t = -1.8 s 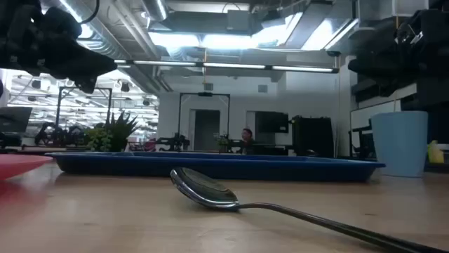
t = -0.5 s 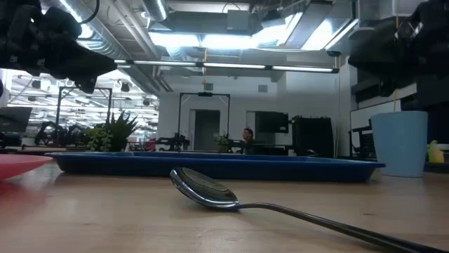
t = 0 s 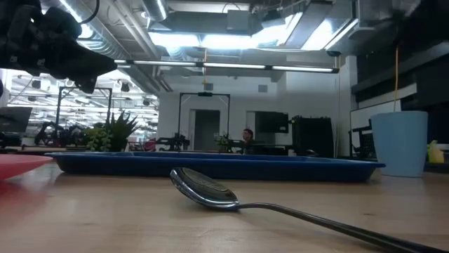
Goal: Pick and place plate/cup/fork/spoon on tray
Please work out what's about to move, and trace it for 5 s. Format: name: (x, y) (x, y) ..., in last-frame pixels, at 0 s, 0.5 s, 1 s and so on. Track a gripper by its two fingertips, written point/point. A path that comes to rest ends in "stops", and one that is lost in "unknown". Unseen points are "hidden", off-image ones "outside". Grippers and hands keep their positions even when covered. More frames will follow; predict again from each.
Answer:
light blue cup: (400, 143) (400, 143) (400, 143) (400, 143) (400, 143) (400, 143) (399, 143) (396, 143) (393, 143) (388, 140) (348, 122)
robot's right gripper: outside outside (384, 80)/(382, 82) (403, 77)/(400, 78) (410, 95)/(402, 95) (415, 104)/(397, 104) (410, 123)/(397, 120) (401, 135)/(391, 128) (397, 133)/(393, 131) (392, 132)/(391, 132) (358, 108)/(357, 108)

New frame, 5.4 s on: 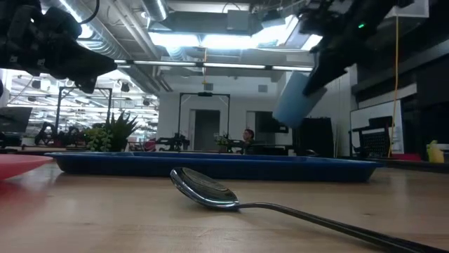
light blue cup: (297, 100) (295, 128) (290, 134) (289, 138) stops
robot's left gripper: (116, 66)/(113, 63) (116, 66)/(113, 63) (116, 66)/(113, 63) (116, 66)/(113, 63) (116, 66)/(113, 63) (116, 66)/(113, 63) (116, 66)/(113, 63) (116, 66)/(113, 63) (118, 29)/(116, 26) outside outside
robot's right gripper: (301, 93)/(301, 93) (293, 119)/(293, 119) (289, 122)/(289, 122) (291, 123)/(290, 123) (290, 117)/(289, 117) (310, 80)/(308, 81) (386, 64)/(382, 64) outside outside outside outside

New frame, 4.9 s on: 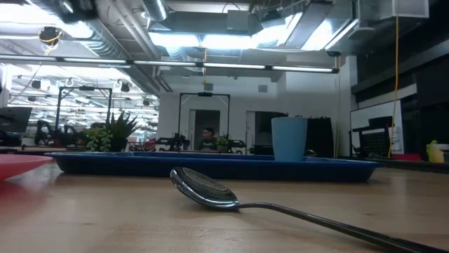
pink plate: (11, 165) (11, 165) (11, 165) (11, 165) (11, 165) (11, 165) (11, 165) (11, 165) (11, 165) (13, 152) (16, 139)
robot's left gripper: outside outside outside (5, 47)/(2, 37) (15, 49)/(14, 39) (46, 58)/(44, 50) (15, 89)/(15, 93) outside outside outside outside

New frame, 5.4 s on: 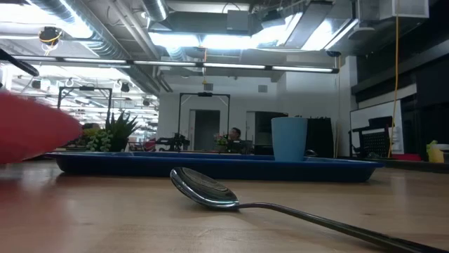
pink plate: (18, 128) (17, 160) (17, 162) (30, 165) (58, 152) (86, 139) (131, 128) (177, 123) (181, 136) (184, 150) (187, 158)
robot's left gripper: outside outside outside outside outside (36, 94)/(36, 94) (95, 75)/(95, 75) (129, 91)/(129, 91) (131, 110)/(132, 109) (130, 117)/(135, 115) (117, 119)/(123, 115)

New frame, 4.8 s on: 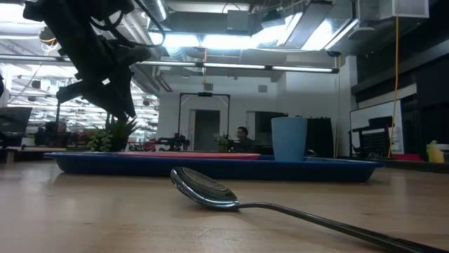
robot's left gripper: (129, 118)/(135, 115) (56, 112)/(62, 105) (59, 68)/(49, 59) (75, 27)/(63, 18) (82, 30)/(70, 23) (101, 49)/(93, 44) (101, 49)/(93, 44) (104, 51)/(96, 46) stops

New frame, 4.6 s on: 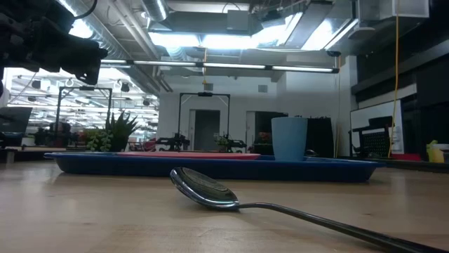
fork with orange handle: hidden hidden hidden hidden hidden hidden hidden hidden (424, 126) (386, 130) (348, 133)
robot's right gripper: outside outside outside outside outside outside outside outside outside (330, 112)/(331, 113) (299, 138)/(300, 138)

